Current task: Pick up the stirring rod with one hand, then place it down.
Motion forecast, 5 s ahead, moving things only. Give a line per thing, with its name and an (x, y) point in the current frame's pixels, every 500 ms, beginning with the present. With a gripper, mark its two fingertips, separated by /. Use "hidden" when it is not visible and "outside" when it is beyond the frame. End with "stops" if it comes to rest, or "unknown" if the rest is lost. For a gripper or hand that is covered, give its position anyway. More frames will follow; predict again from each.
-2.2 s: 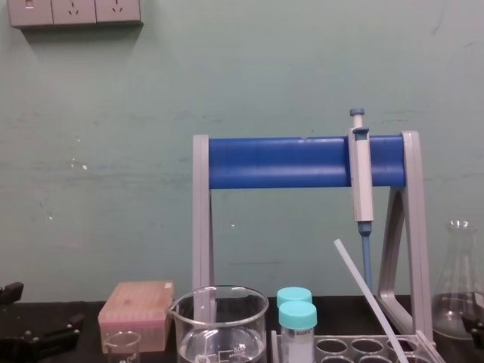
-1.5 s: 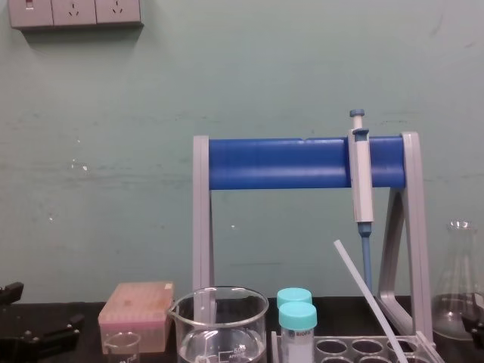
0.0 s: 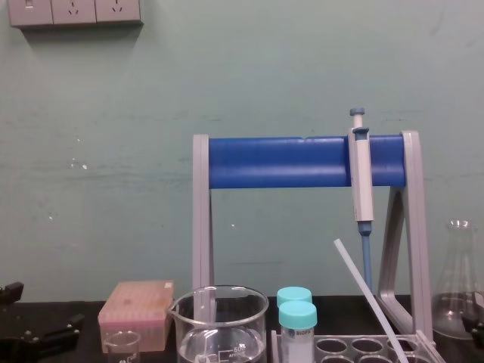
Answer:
white stirring rod: (387, 330) (387, 330) (387, 330) (387, 330) (387, 330) (387, 330) (387, 330) (387, 330) (387, 330) (387, 329) (385, 288)
right gripper: (464, 321)/(482, 286) (464, 320)/(482, 285) (437, 289)/(477, 251) (392, 264)/(438, 229) (344, 260)/(383, 234) (325, 283)/(362, 264) (319, 291)/(352, 275) (325, 287)/(347, 277) (332, 284)/(343, 278) (338, 282)/(343, 278) (340, 237)/(345, 234)

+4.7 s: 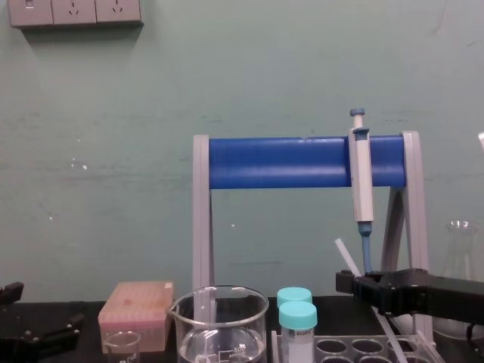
white stirring rod: (387, 329) (383, 262) (403, 201) (418, 221) (419, 227) stops
right gripper: (338, 281)/(343, 278) (341, 208)/(346, 204) (370, 144)/(377, 140) (388, 165)/(395, 160) (389, 173)/(396, 168) stops

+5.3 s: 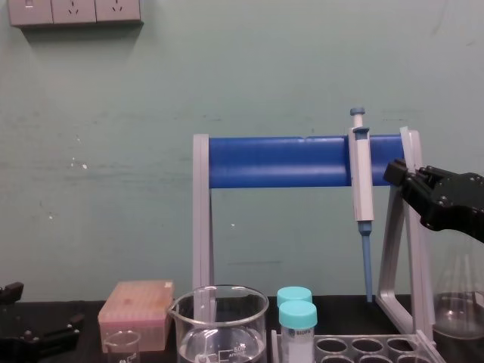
white stirring rod: (418, 226) (413, 221) (408, 220) (399, 230) (394, 245) (391, 261) (387, 284) (383, 307) (382, 312) (383, 316) (384, 322)
right gripper: (387, 172)/(394, 166) (382, 166)/(388, 161) (374, 164)/(381, 159) (363, 173)/(370, 168) (358, 186)/(365, 180) (356, 201)/(363, 196) (350, 225)/(356, 220) (342, 250)/(348, 245) (340, 256)/(346, 251) (336, 257)/(350, 250) (330, 260)/(353, 247)

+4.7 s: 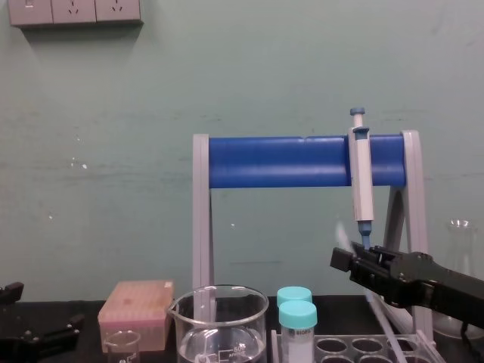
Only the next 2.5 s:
right gripper: (334, 258)/(352, 249) (328, 262)/(354, 246) (328, 247)/(361, 226) (345, 231)/(383, 208) (373, 253)/(414, 233) (401, 275)/(445, 259)

